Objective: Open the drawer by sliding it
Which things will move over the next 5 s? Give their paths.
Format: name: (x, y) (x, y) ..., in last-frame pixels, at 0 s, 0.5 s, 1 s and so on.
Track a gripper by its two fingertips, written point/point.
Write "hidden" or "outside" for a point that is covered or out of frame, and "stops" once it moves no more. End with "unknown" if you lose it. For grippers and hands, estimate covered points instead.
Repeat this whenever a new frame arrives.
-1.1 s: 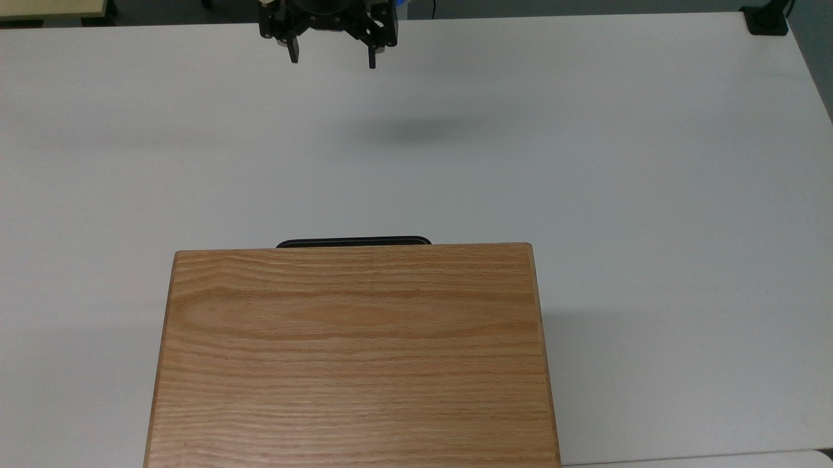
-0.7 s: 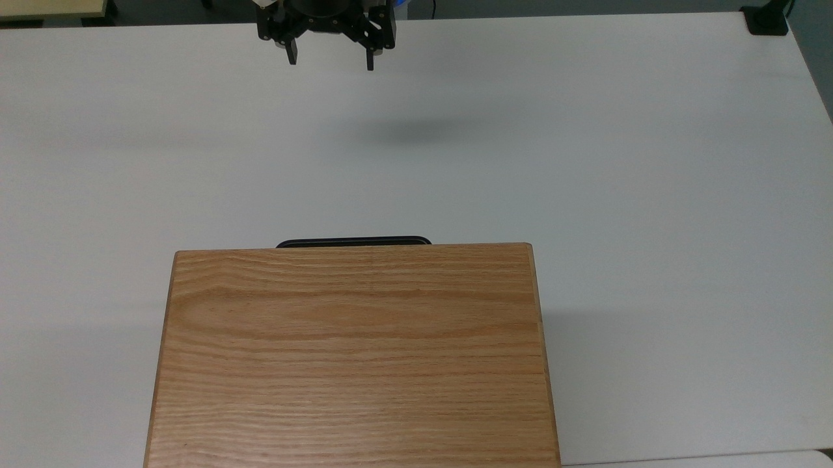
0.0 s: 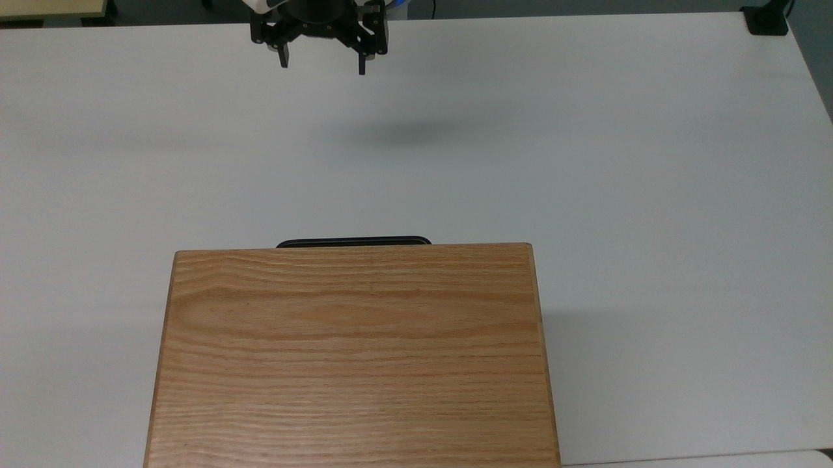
wooden drawer with black handle: (355, 360) (355, 360) (355, 360) (355, 360) (355, 360) (355, 360) (355, 360) (355, 352) (355, 292) (355, 235) (355, 190)
gripper: (292, 62)/(361, 67) (305, 64)/(371, 79) (327, 74)/(376, 109) (287, 113)/(297, 152) (318, 174)/(325, 209) (352, 225)/(362, 249) (356, 236)/(360, 250) (357, 238)/(358, 245) (357, 180)/(358, 185) (355, 129)/(356, 134) (356, 94)/(357, 98)

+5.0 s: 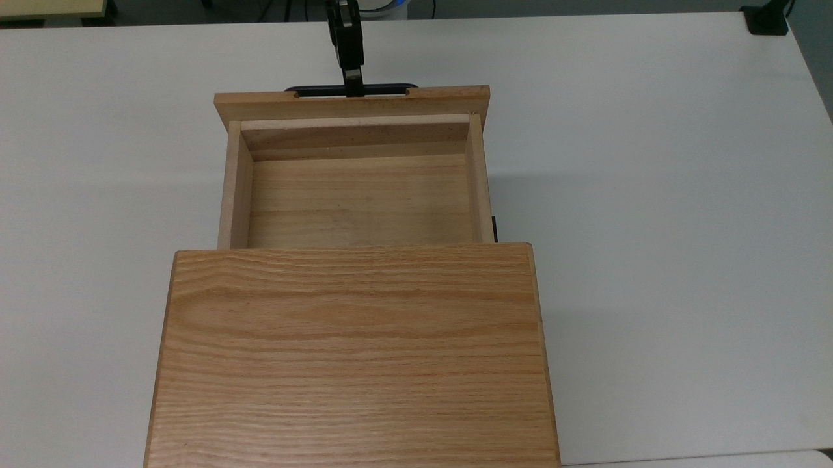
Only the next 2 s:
gripper: (356, 93)/(357, 97) (356, 80)/(359, 89) (351, 47)/(375, 67) outside (311, 48)/(382, 51)

